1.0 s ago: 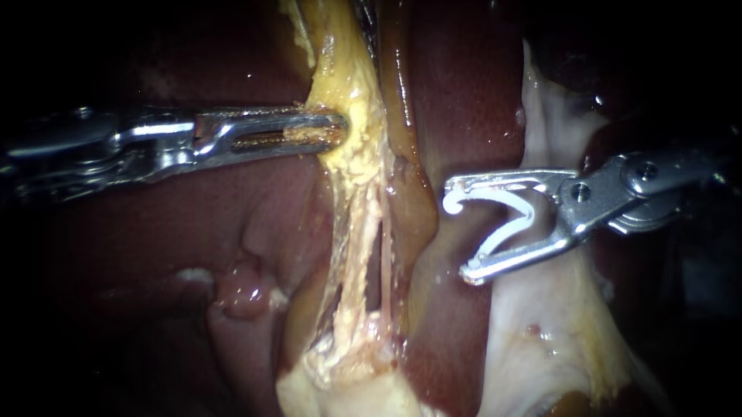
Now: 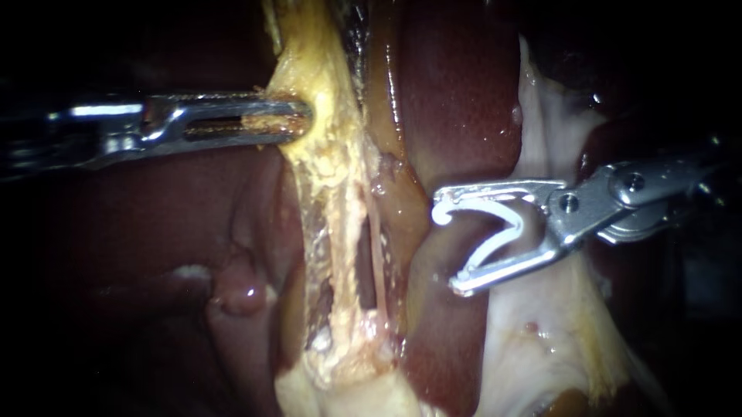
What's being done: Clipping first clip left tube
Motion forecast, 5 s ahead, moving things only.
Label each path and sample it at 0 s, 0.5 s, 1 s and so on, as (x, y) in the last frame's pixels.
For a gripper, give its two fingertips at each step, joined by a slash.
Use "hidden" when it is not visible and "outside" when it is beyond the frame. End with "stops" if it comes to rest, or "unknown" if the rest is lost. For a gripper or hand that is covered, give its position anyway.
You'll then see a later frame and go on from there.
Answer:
white surgical clip: (480, 240) (453, 251) (411, 269) (375, 280) (356, 284) (339, 297) (332, 308) (322, 316) (319, 326) (312, 325) (311, 323)
yellow gallbladder neck with tubes: (332, 171) (313, 166) (302, 164) (302, 164) (303, 164) (303, 165) (304, 167) stops
left gripper: (312, 112)/(310, 125) (282, 95)/(280, 109) (265, 92)/(263, 106) (265, 94)/(262, 108) (265, 95)/(263, 109) (267, 95)/(265, 109) (268, 95)/(265, 109) (271, 95)/(269, 109) (273, 96)/(271, 110) (278, 96)/(275, 110) (280, 97)/(278, 111)
right gripper: (436, 195)/(453, 287) (410, 209)/(425, 300) (370, 231)/(379, 313) (342, 248)/(348, 318) (323, 256)/(330, 321) (307, 270)/(315, 336) (298, 285)/(316, 349) (287, 293)/(310, 357) (283, 305)/(310, 369) (275, 306)/(300, 366) (274, 310)/(294, 360)

